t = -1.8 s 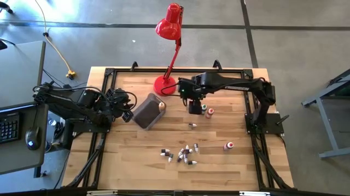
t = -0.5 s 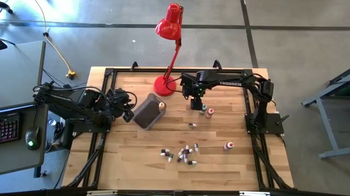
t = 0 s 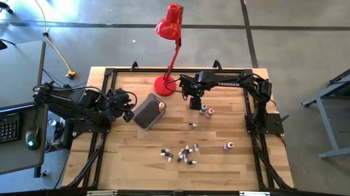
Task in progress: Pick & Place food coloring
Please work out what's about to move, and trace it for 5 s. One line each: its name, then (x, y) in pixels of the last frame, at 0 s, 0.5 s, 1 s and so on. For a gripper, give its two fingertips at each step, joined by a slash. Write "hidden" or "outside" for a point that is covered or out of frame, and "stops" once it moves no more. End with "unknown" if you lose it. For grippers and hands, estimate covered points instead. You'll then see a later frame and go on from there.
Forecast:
gray plastic tray: (149, 112) (149, 112) (149, 112) (149, 112) (151, 112) (160, 113) (171, 114) (173, 114) stops
orange food coloring bottle: (162, 107) (162, 107) (162, 107) (162, 107) (165, 109) (173, 112) (183, 118) stops
yellow food coloring bottle: hidden hidden (165, 93) (159, 101) (162, 103) hidden hidden hidden (185, 112) stops
robot's left gripper: (132, 100)/(135, 104) (132, 100)/(135, 104) (133, 100)/(136, 104) (134, 100)/(137, 104) (135, 109)/(138, 113) (146, 117)/(149, 121) (153, 118)/(155, 122) (143, 111)/(146, 115) (144, 108)/(146, 112) stops
robot's right gripper: (194, 100)/(194, 95) (190, 99)/(191, 95) (168, 93)/(168, 89) (162, 100)/(162, 96) (165, 102)/(165, 98) (175, 106)/(175, 102) (185, 112)/(185, 108) (187, 113)/(186, 109) (188, 111)/(187, 104) (204, 110)/(203, 102) (204, 110)/(204, 103)

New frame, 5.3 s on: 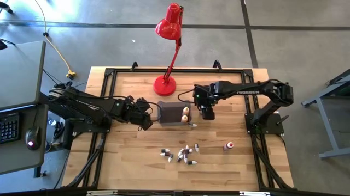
yellow food coloring bottle: (185, 112) (185, 112) (183, 113) (176, 116) (173, 118) stops
green food coloring bottle: (202, 109) (195, 104) (189, 103) (185, 106) hidden hidden hidden hidden hidden hidden hidden
robot's left gripper: (145, 108)/(148, 112) (145, 108)/(148, 112) (146, 108)/(149, 112) (146, 108)/(149, 112) (146, 108)/(148, 112) (146, 108)/(148, 112) (146, 109)/(148, 113) (146, 109)/(149, 113) (146, 109)/(149, 113) (155, 115)/(157, 119) (169, 115)/(170, 119)
robot's right gripper: (203, 111)/(203, 104) (201, 107)/(201, 103) (188, 97)/(187, 93) (185, 105)/(185, 101) (184, 107)/(184, 104) (186, 101)/(185, 93) (175, 118)/(172, 111) (175, 121)/(173, 114) (177, 119)/(175, 112) (174, 118)/(171, 110) (194, 105)/(194, 95)

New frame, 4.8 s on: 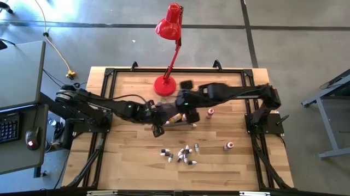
yellow food coloring bottle: (174, 119) (175, 119) (175, 119) (174, 116) (172, 112) (173, 111) (173, 111) (170, 110) (172, 113) (178, 120) (179, 122)
robot's left gripper: (164, 116)/(165, 120) (171, 113)/(172, 117) (169, 115)/(171, 121) (167, 117)/(169, 123) (167, 110)/(170, 117) (165, 109)/(167, 116) (165, 112)/(166, 117) (164, 109)/(165, 113) (156, 115)/(157, 119) (164, 126)/(166, 129) (165, 130)/(167, 132)
robot's right gripper: (182, 107)/(180, 97) (203, 109)/(205, 99) (204, 115)/(205, 106) (205, 112)/(206, 103) (205, 112)/(206, 103) (205, 114)/(206, 105) (205, 115)/(206, 106) (205, 115)/(205, 106) (203, 116)/(204, 107) (185, 127)/(185, 118) (173, 132)/(172, 123)

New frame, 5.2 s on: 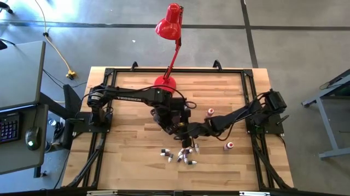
yellow food coloring bottle: (179, 123) hidden hidden (174, 123) (173, 122) (171, 121) (169, 119) (168, 119) (168, 119) (170, 118) (168, 109)
robot's left gripper: (165, 130)/(167, 132) (165, 129)/(168, 132) (167, 119)/(169, 125) (163, 115)/(165, 123) (149, 93)/(154, 102) (158, 110)/(163, 118) (164, 113)/(167, 122) (168, 114)/(169, 124) (168, 116)/(169, 122) (168, 116)/(169, 122) (167, 106)/(169, 110)
robot's right gripper: (173, 131)/(173, 122) (173, 132)/(172, 127) (176, 132)/(175, 128) (176, 128)/(177, 124) (175, 119)/(176, 115) (172, 119)/(173, 114) (171, 122)/(171, 117) (169, 124)/(169, 119) (169, 124)/(169, 119) (169, 122)/(169, 114) (183, 116)/(185, 105)

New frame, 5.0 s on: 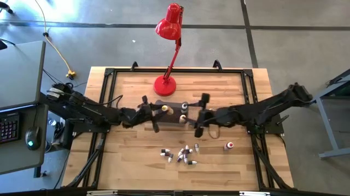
yellow food coloring bottle: (168, 109) (178, 109) (184, 110) (185, 112) stops
red food coloring bottle: hidden (209, 113) hidden hidden hidden hidden hidden hidden (207, 113) (198, 105) hidden
robot's left gripper: (167, 106)/(169, 110) (180, 105)/(181, 108) (187, 109)/(188, 113) (186, 109)/(188, 113) (186, 108)/(189, 113) (188, 107)/(190, 113) (182, 103)/(183, 110) (180, 104)/(182, 111) (180, 104)/(182, 111) (172, 95)/(174, 102) (161, 90)/(164, 96)
robot's right gripper: (183, 116)/(185, 105) (193, 122)/(194, 111) (194, 125)/(195, 115) (195, 128)/(195, 117) (195, 128)/(195, 117) (200, 119)/(202, 110) (209, 110)/(212, 102) (208, 114)/(211, 106) (209, 114)/(211, 110) (201, 110)/(202, 106) (183, 101)/(184, 97)

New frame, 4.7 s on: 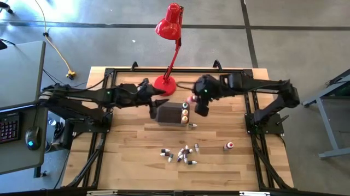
red food coloring bottle: (192, 99) hidden hidden hidden hidden hidden hidden hidden hidden (178, 113) (178, 113)
robot's left gripper: (167, 92)/(170, 99) (159, 91)/(161, 98) (153, 91)/(156, 98) (151, 90)/(154, 97) stops
robot's right gripper: (193, 100)/(195, 96) (179, 102)/(179, 98) (178, 106)/(179, 102) (177, 108)/(177, 104) (180, 107)/(180, 103) (181, 107)/(181, 103) (181, 106)/(181, 102) (183, 105)/(183, 101) (184, 105)/(183, 101) (182, 109)/(181, 105) (180, 115)/(179, 111)

